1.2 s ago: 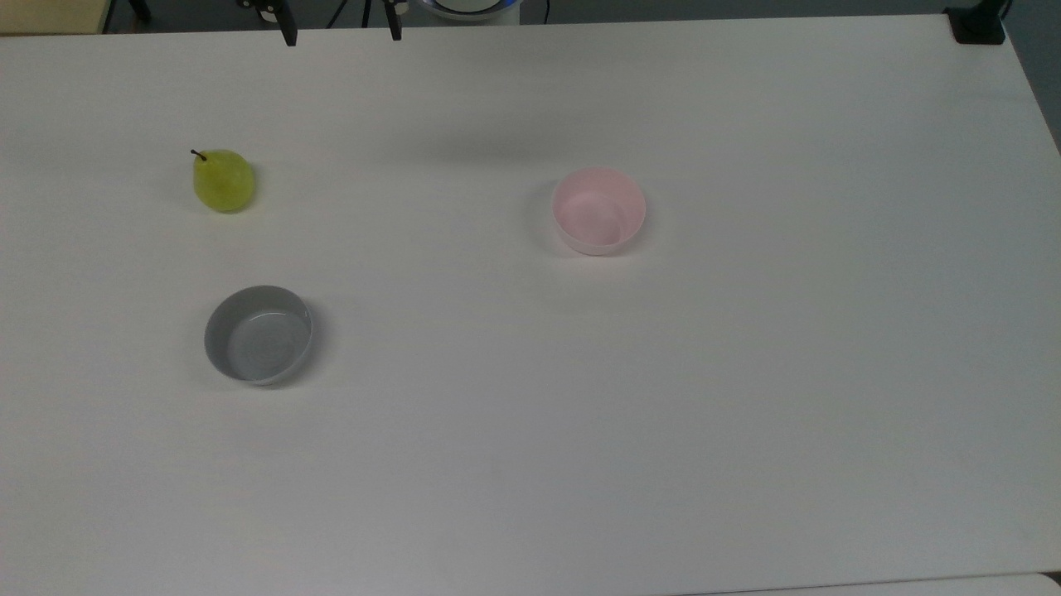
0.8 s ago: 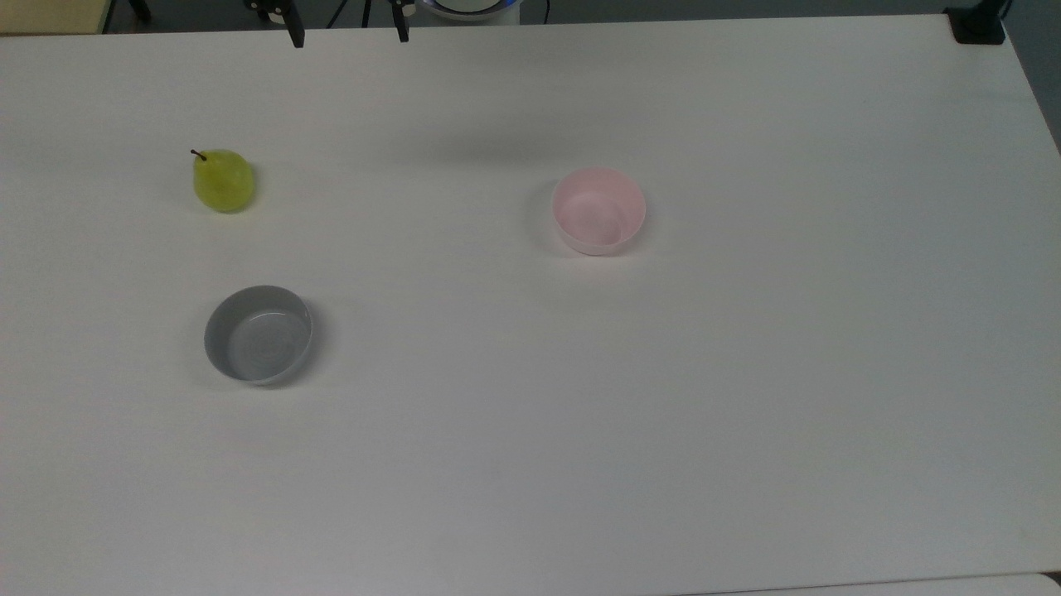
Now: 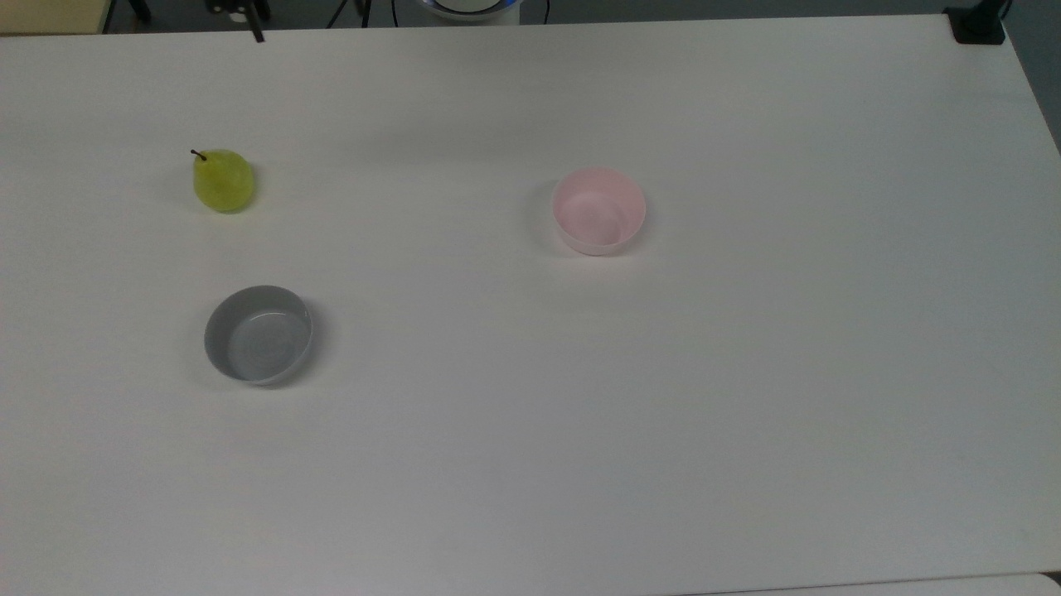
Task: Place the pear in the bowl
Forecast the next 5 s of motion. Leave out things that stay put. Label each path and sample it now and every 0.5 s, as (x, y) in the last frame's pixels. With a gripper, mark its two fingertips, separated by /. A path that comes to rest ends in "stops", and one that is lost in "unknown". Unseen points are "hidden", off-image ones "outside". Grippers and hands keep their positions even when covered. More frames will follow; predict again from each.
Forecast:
green pear: (224, 180) (224, 180) (224, 180) (224, 180) (224, 180) (227, 166) (231, 144) (250, 78) (400, 83) (535, 136) (600, 193)
gripper: (263, 36)/(357, 18) (149, 16)/outside (136, 89)/(220, 82) (157, 143)/(233, 138) (176, 170)/(244, 166) (191, 175)/(239, 174) (201, 146)/(253, 143) (205, 60)/(264, 55) (384, 74)/(444, 72) (521, 151)/(576, 150) (585, 205)/(635, 204)

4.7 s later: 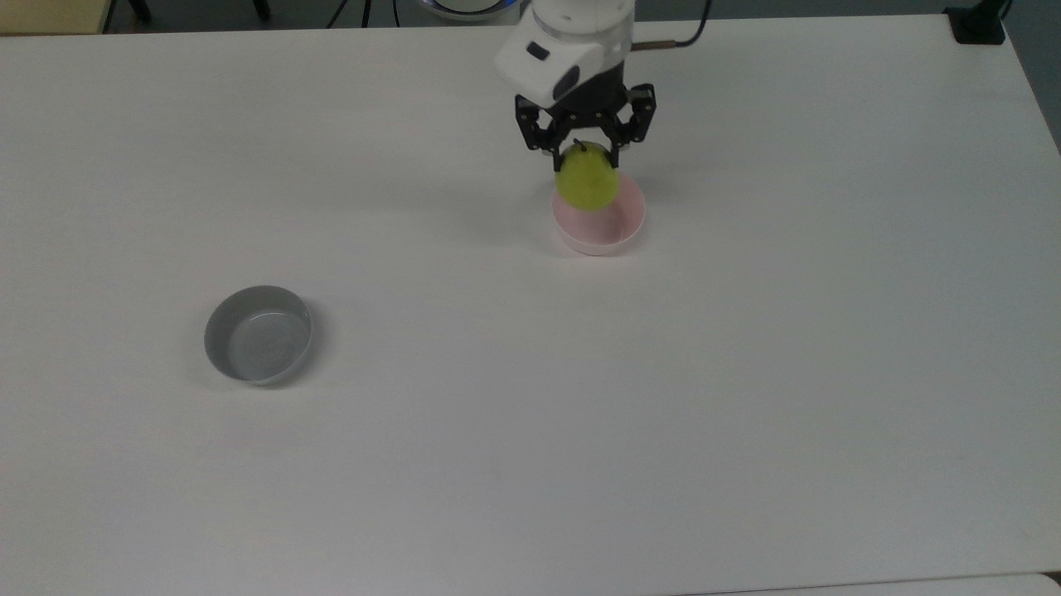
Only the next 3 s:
green pear: (587, 175) (612, 209) (603, 215) stops
gripper: (561, 181)/(612, 180) (589, 216)/(637, 214) (581, 222)/(628, 221) (563, 216)/(635, 216) (526, 166)/(602, 171) (428, 101)/(513, 120) (339, 48)/(431, 63)

